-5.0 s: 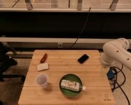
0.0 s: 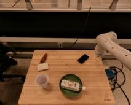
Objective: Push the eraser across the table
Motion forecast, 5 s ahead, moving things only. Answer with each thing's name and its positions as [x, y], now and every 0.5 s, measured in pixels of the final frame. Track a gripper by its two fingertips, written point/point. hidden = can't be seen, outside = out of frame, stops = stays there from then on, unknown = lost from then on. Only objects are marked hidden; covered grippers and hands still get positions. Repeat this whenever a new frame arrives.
robot's right gripper: [96, 65]/[94, 53] [95, 63]/[94, 56] [94, 60]/[94, 58] [94, 60]/[94, 59] [93, 60]/[93, 59] [91, 61]/[91, 60] [90, 61]/[90, 60] [86, 62]/[86, 61] [82, 62]/[82, 61] [78, 63]/[78, 62] [80, 64]/[79, 63]

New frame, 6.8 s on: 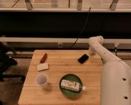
black rectangular eraser: [83, 59] [83, 59] [83, 59] [81, 59] [80, 59] [78, 60] [77, 61] [76, 62] [73, 63] [72, 63] [70, 64]
robot's right gripper: [90, 60]/[90, 58] [91, 60]/[91, 59] [89, 60]/[89, 59] [86, 59]/[86, 58] [84, 59]/[84, 58] [81, 60]/[81, 59] [80, 60]/[80, 59] [79, 62]/[79, 61] [77, 63]/[76, 62] [75, 63]/[75, 62] [74, 63]/[74, 62]

